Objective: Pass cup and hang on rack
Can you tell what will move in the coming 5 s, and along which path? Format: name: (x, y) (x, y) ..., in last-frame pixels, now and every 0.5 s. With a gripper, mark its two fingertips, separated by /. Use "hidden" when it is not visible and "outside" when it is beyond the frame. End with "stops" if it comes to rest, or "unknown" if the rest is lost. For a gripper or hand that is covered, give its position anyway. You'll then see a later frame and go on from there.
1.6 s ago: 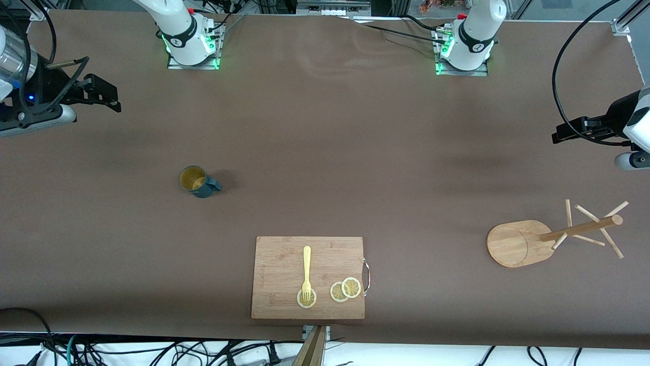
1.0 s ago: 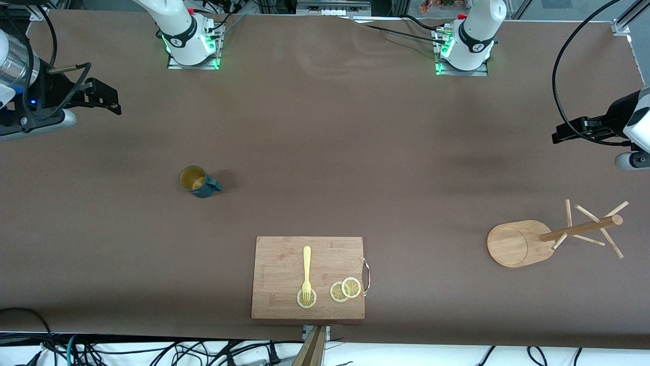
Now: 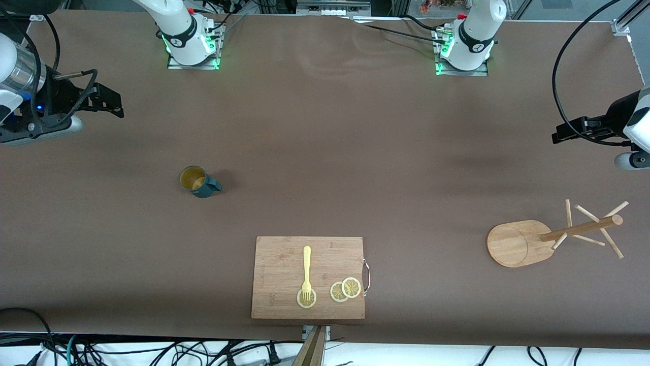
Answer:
robot's right gripper: (81, 123)/(121, 115) (82, 123)/(122, 115) (90, 127)/(130, 119) (88, 128)/(128, 120) (88, 126)/(128, 118) (112, 142)/(148, 135) (136, 159)/(166, 154) (152, 176)/(180, 172) (167, 182)/(191, 179) (174, 182)/(187, 180) (179, 181)/(184, 181)

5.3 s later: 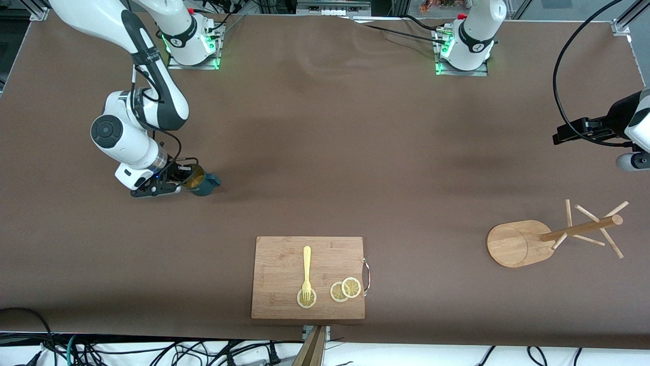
teal mug with yellow interior: (200, 181) (205, 181) (227, 183) (256, 173) (295, 161) (344, 149) (377, 141) stops
robot's left gripper: (555, 140)/(593, 137) (555, 141)/(594, 139) (556, 142)/(594, 139) (556, 142)/(594, 139) (557, 142)/(595, 139) (557, 142)/(595, 139) (557, 142)/(596, 140) (552, 148)/(588, 145) (524, 160)/(558, 161) (496, 156)/(524, 169) (489, 148)/(506, 173)
robot's right gripper: (181, 181)/(183, 181) (185, 181)/(186, 181) (208, 184)/(210, 184) (234, 173)/(235, 173) (283, 156)/(285, 156) (345, 141)/(347, 141) (364, 140)/(365, 140) (363, 141)/(364, 141) (361, 142)/(363, 142) (360, 142)/(364, 141) (353, 143)/(373, 142)

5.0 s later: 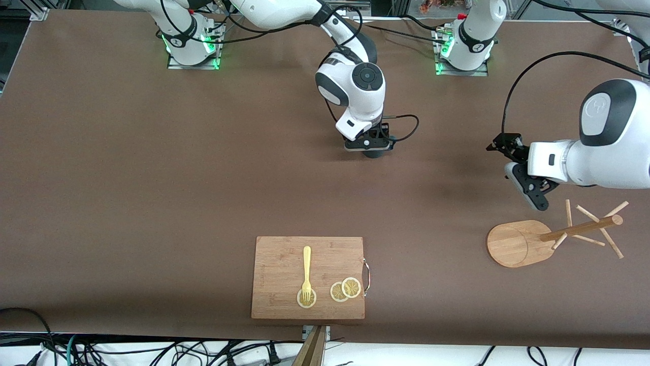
robot's left gripper: (489, 148)/(506, 173) (467, 144)/(475, 174) (441, 141)/(443, 170) (422, 135)/(420, 162) (401, 132)/(399, 157) (401, 129)/(398, 153) (395, 129)/(394, 152) (391, 128)/(391, 152) (388, 133)/(388, 148) (387, 139)/(387, 144) (390, 142)/(391, 148)
robot's right gripper: (353, 143)/(373, 142) (345, 141)/(374, 141) (286, 156)/(320, 159) (203, 141)/(240, 141) (136, 117)/(174, 115) (108, 112)/(148, 107) (101, 113)/(141, 109) (99, 119)/(139, 115) (96, 118)/(136, 114) (89, 119)/(130, 116) (83, 119)/(124, 116)

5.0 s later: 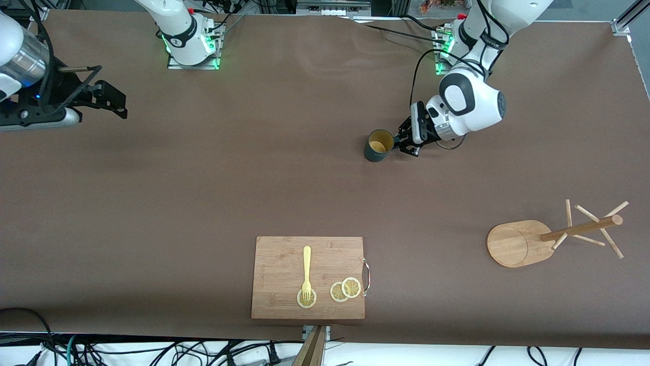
teal mug with yellow interior: (380, 145) (390, 154) (419, 167) (450, 170) (480, 173) (513, 176) (533, 180) (546, 186) (558, 191) (566, 196) (571, 200)
robot's left gripper: (390, 142)/(391, 148) (397, 145)/(399, 151) (425, 156)/(427, 162) (450, 153)/(453, 159) (484, 153)/(486, 156) (517, 155)/(517, 156) (541, 159)/(538, 159) (552, 164)/(547, 165) (563, 171)/(557, 172) (572, 176)/(566, 178) (580, 181)/(573, 182)
robot's right gripper: (83, 119)/(124, 116) (70, 118)/(112, 117) stops

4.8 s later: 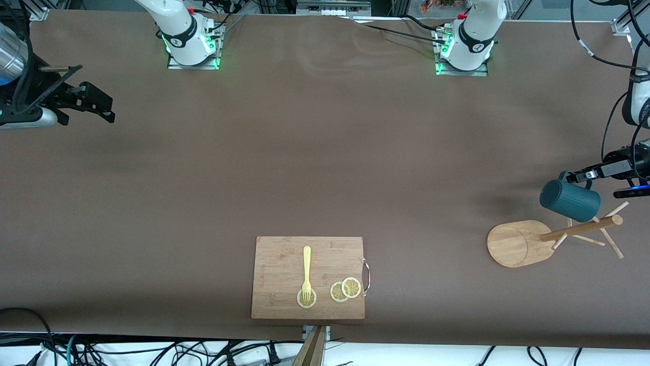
teal mug with yellow interior: (570, 198) (573, 203) (574, 208) (572, 211) stops
robot's left gripper: (574, 179)/(568, 180) (580, 183)/(574, 184) (579, 188)/(573, 190) (588, 188)/(572, 193) (606, 173)/(577, 184) (602, 154)/(575, 165) (596, 126)/(586, 139) (570, 128)/(586, 140) (553, 140)/(588, 151) (574, 143)/(617, 154) (565, 128)/(608, 132)

